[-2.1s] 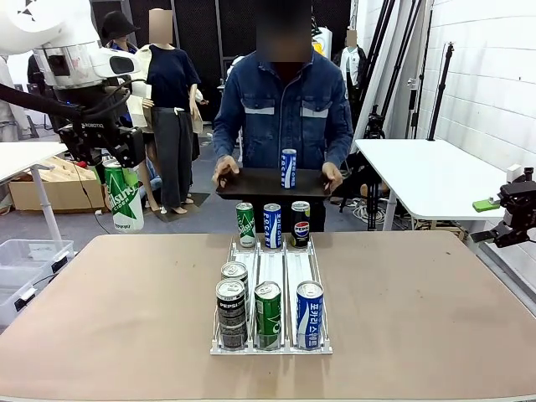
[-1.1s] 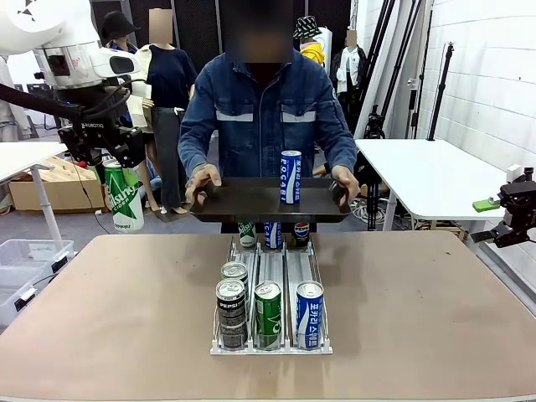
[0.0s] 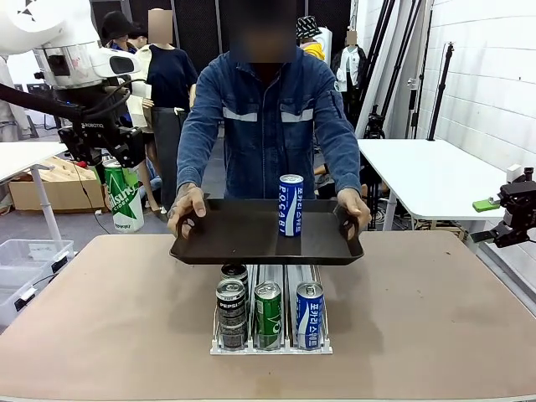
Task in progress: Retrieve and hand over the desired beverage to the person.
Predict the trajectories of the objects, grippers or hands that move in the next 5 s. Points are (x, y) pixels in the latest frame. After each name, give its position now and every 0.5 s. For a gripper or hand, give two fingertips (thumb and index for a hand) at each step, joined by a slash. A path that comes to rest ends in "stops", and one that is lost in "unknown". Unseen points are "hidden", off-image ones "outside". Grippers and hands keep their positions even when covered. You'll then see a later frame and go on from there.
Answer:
green Chilsung Cider can: (124, 197) (145, 196) (167, 196) (202, 192) (223, 195) (228, 201) (232, 206) stops
hand on the left: (202, 214)/(174, 232) (201, 214)/(176, 232) (199, 214)/(178, 233) (198, 213)/(176, 233) (193, 213)/(177, 234) (191, 213)/(176, 234) stops
robot's left gripper: (131, 184)/(106, 182) (139, 186)/(115, 184) (174, 185)/(151, 182) (212, 182)/(190, 178) (229, 187)/(209, 182) (234, 191)/(215, 187) (239, 199)/(220, 195) (240, 203)/(222, 198) (243, 197)/(217, 191) (245, 181)/(213, 175) (243, 182)/(211, 175)

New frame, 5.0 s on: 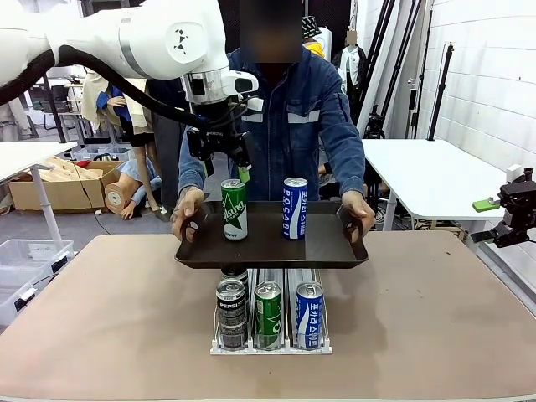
green Chilsung Cider can: (234, 209) (235, 210) (236, 211) (239, 204) (244, 185) (250, 166) (283, 142) (328, 134) (369, 134) (401, 141) (423, 149)
blue Pocari Sweat can: (295, 209) (295, 209) (296, 210) (298, 203) (301, 184) (305, 166) (326, 140) (349, 130) (372, 128) (394, 135) (412, 142)
dark serving tray: (271, 234) (273, 234) (273, 235) (276, 228) (281, 209) (286, 189) (311, 161) (340, 147) (369, 144) (399, 150) (419, 157)
hand on the left: (189, 214)/(178, 237) (190, 215)/(179, 237) (190, 216)/(180, 238) (193, 209)/(183, 230) (201, 190)/(191, 210) (209, 172)/(199, 189) (253, 144)/(247, 168) (314, 137)/(312, 158) (369, 138)/(369, 156) (408, 145)/(407, 161) (431, 152)/(433, 167)
hand on the right: (355, 212)/(365, 232) (356, 212)/(366, 232) (357, 213)/(367, 233) (358, 207)/(368, 226) (359, 189)/(368, 208) (359, 172)/(368, 189) (366, 144)/(375, 156) (369, 130)/(377, 140) (372, 126)/(379, 133) (384, 132)/(391, 139) (399, 138)/(406, 145)
robot's left gripper: (243, 182)/(211, 175) (244, 180)/(212, 174) (244, 180)/(212, 174) (244, 180)/(212, 174) (245, 158)/(211, 158) (185, 116)/(152, 132) (110, 112)/(90, 142) (81, 143)/(83, 176) (64, 161)/(70, 196) (60, 179)/(65, 215) (61, 185)/(65, 222)

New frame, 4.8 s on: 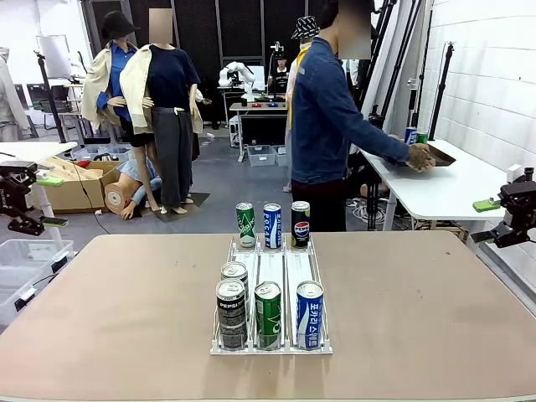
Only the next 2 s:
green Chilsung Cider can: (420, 147) (427, 151) (434, 155) stops
blue Pocari Sweat can: (410, 141) (416, 145) (422, 149) stops
dark serving tray: (417, 156) (422, 159) (428, 163) stops
hand on the left: (430, 151)/(430, 166) (433, 154)/(436, 170) (437, 158)/(442, 173) (405, 170)/(410, 183) (341, 202)/(338, 212)
hand on the right: (397, 137)/(404, 144) (403, 140)/(409, 146) (408, 143)/(413, 149) (402, 146)/(410, 143) outside

